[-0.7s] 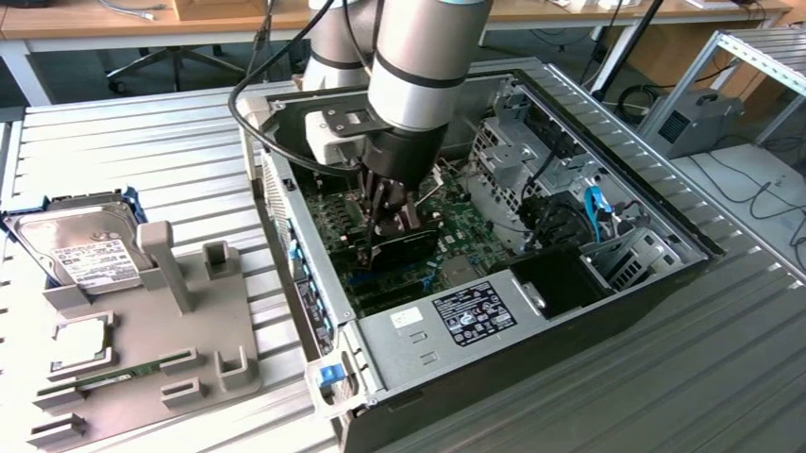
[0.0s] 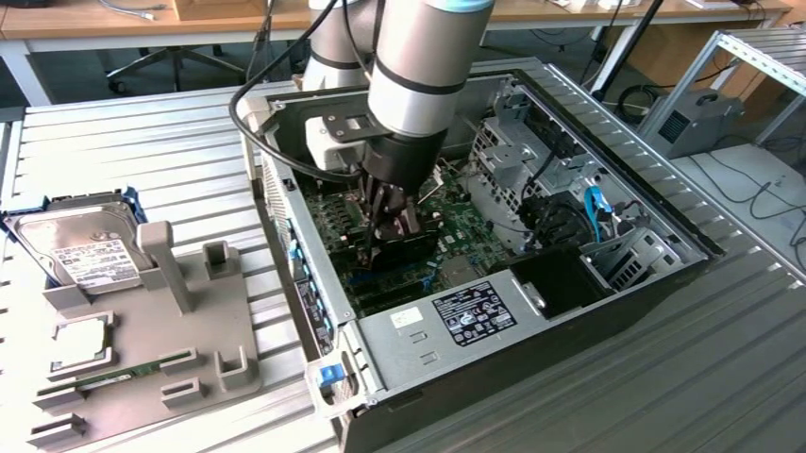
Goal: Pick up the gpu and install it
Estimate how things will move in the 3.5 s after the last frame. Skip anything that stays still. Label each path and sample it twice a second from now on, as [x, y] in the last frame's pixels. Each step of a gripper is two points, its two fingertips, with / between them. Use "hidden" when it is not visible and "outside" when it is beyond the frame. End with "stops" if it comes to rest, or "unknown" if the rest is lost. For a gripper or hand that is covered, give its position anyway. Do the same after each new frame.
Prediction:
gripper: [376, 242]/[376, 242] [376, 243]/[376, 243] [375, 248]/[375, 248] [375, 248]/[375, 248] [377, 241]/[377, 242] [384, 238]/[384, 239] [393, 235]/[393, 236] [400, 232]/[401, 232]

